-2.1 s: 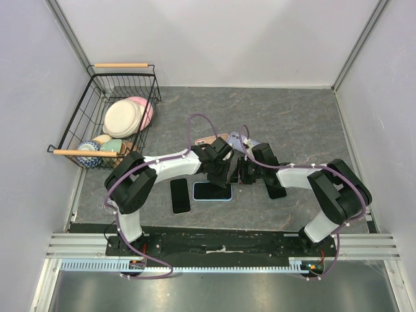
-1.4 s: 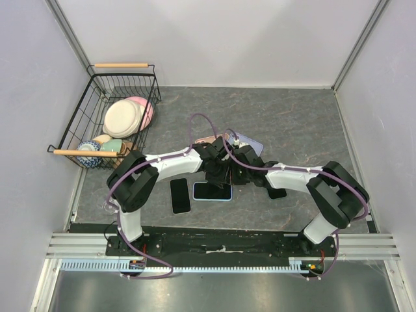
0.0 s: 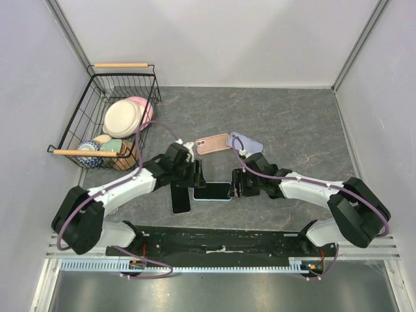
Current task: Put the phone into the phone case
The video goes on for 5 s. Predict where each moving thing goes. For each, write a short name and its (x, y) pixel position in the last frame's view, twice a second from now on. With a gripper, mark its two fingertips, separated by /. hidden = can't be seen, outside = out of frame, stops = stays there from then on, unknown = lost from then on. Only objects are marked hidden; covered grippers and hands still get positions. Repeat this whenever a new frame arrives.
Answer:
phone in light blue case: (213, 191) (213, 191) (213, 191) (217, 189) (225, 187) (233, 185) stops
lavender phone case: (244, 145) (244, 145) (244, 145) (244, 145) (244, 145) (244, 145) (244, 145) (244, 145) (242, 146) (236, 148) (212, 166)
robot's left gripper: (195, 184)/(206, 184) (191, 191)/(199, 190) (194, 190)/(198, 190) (200, 186)/(203, 185) (214, 187)/(217, 187) (212, 179)/(221, 180) (217, 150)/(228, 151) (227, 140)/(235, 141) (228, 142)/(229, 142) (223, 144)/(223, 144) (190, 155)/(190, 155)
robot's right gripper: (230, 195)/(241, 193) (230, 197)/(240, 196) (229, 196)/(232, 196) (234, 196)/(235, 196) (249, 191)/(251, 191) (243, 185)/(260, 186) (247, 176)/(264, 177) (249, 183)/(266, 184) (249, 184)/(266, 184) (248, 187)/(265, 188) (238, 198)/(248, 197)

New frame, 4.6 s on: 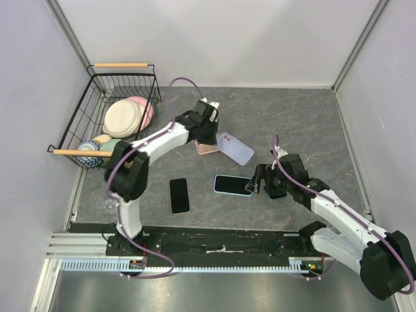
phone in light blue case: (233, 185) (232, 185) (232, 183) (230, 178) (228, 174) (226, 170) stops
lavender phone case: (235, 149) (203, 172) (202, 190) (208, 196) (213, 199) (219, 203) stops
robot's left gripper: (216, 143)/(216, 143) (182, 170)/(182, 170) (182, 190)/(182, 190) (193, 204)/(193, 204) (199, 204)/(199, 204) (199, 193)/(216, 191) (212, 190)/(225, 193) (217, 184)/(230, 190) (218, 164)/(228, 165) (234, 148)/(244, 149) (264, 151)/(277, 155)
robot's right gripper: (246, 187)/(263, 188) (236, 202)/(238, 202) (233, 195)/(233, 195) (234, 177)/(234, 177) (234, 165)/(234, 165) (239, 170)/(241, 170) (240, 172)/(246, 172) (248, 181)/(265, 182) (252, 185)/(270, 189) (258, 185)/(276, 191) (261, 191)/(279, 199)

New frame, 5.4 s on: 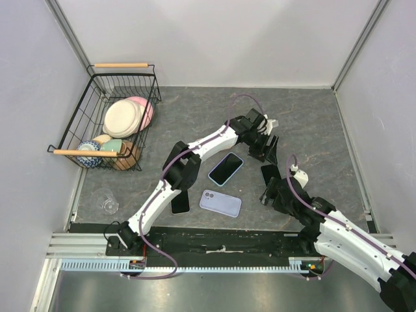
black phone: (274, 181) (270, 184) (262, 189) (257, 189) (257, 189) (253, 186) (253, 179) (236, 162) (212, 164) (208, 172) (209, 179)
robot's left gripper: (265, 162)/(277, 165) (263, 173)/(273, 175) (246, 184)/(256, 186) (237, 182)/(249, 184) (241, 183)/(252, 183) (244, 184)/(251, 183) (253, 181)/(253, 181) (237, 163)/(237, 163) (200, 163)/(200, 163) (200, 172)/(200, 172) (200, 179)/(200, 179)
robot's right gripper: (261, 198)/(280, 205) (263, 196)/(281, 204) (260, 192)/(280, 198) (259, 189)/(278, 195) (258, 189)/(276, 196) (255, 190)/(272, 195) (252, 193)/(269, 196) (246, 194)/(262, 195) (240, 194)/(253, 193) (231, 188)/(237, 185) (230, 186)/(231, 182)

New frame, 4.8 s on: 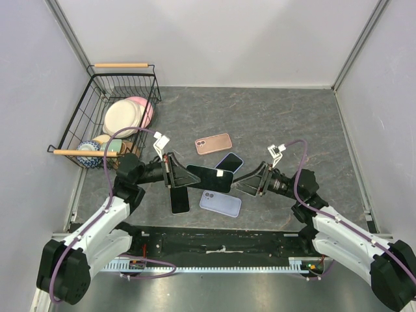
black phone: (209, 179) (209, 180) (207, 181) (207, 182) (212, 193) (231, 180) (239, 177) (240, 178) (240, 179) (239, 181) (238, 183)
robot's left gripper: (200, 178)/(200, 178) (200, 179)/(200, 179) (199, 181)/(199, 181) (199, 181)/(200, 184) (181, 170)/(191, 170) (179, 183)/(192, 182) (198, 197)/(203, 198) (202, 198)/(202, 198) (198, 207)/(200, 207) (190, 202)/(205, 203) (188, 199)/(199, 196)
robot's right gripper: (231, 185)/(233, 181) (227, 187)/(228, 185) (225, 185)/(225, 185) (224, 187)/(224, 187) (227, 194)/(227, 194) (247, 180)/(247, 180) (254, 179)/(254, 179) (254, 181)/(254, 181) (254, 181)/(254, 181) (254, 183)/(254, 183) (252, 185)/(252, 185)

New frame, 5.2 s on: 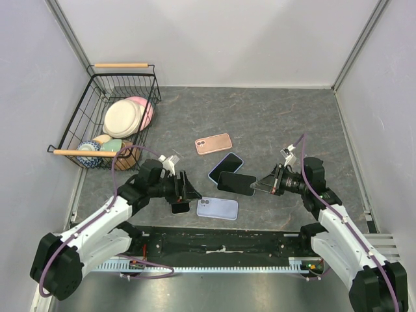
lavender phone case: (217, 208) (217, 208) (217, 208) (217, 208) (217, 208) (216, 208) (215, 208) (212, 208) (209, 208) stops
black phone: (237, 183) (229, 192) (223, 198) (221, 201) (219, 204) (217, 206) (215, 207) (212, 207) (209, 207) stops
robot's left gripper: (191, 199)/(201, 197) (192, 199)/(202, 197) (191, 198)/(202, 196) (191, 198)/(202, 196) (192, 199)/(202, 197) (192, 200)/(202, 198) (196, 200)/(206, 198) (200, 201)/(209, 200) (217, 204)/(218, 204) (216, 208)/(216, 208) (216, 208)/(216, 208)
robot's right gripper: (252, 186)/(252, 186) (246, 191)/(246, 191) (236, 198)/(236, 198) (234, 203)/(234, 203) (233, 206)/(233, 206) (233, 207)/(233, 207) (233, 208)/(233, 208) (228, 208)/(228, 208) (225, 208)/(225, 208) stops

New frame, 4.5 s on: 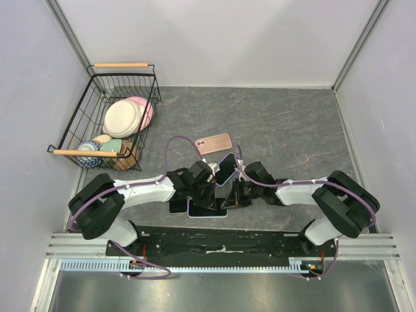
robot's right gripper: (224, 207)/(224, 207) (224, 206)/(227, 206) (227, 208)/(237, 206) (224, 203)/(236, 200) (226, 207)/(234, 207) (225, 206)/(227, 206) (229, 204)/(233, 203) (227, 191)/(236, 190) (228, 199)/(236, 198) (226, 202)/(231, 201) (226, 200)/(228, 200)

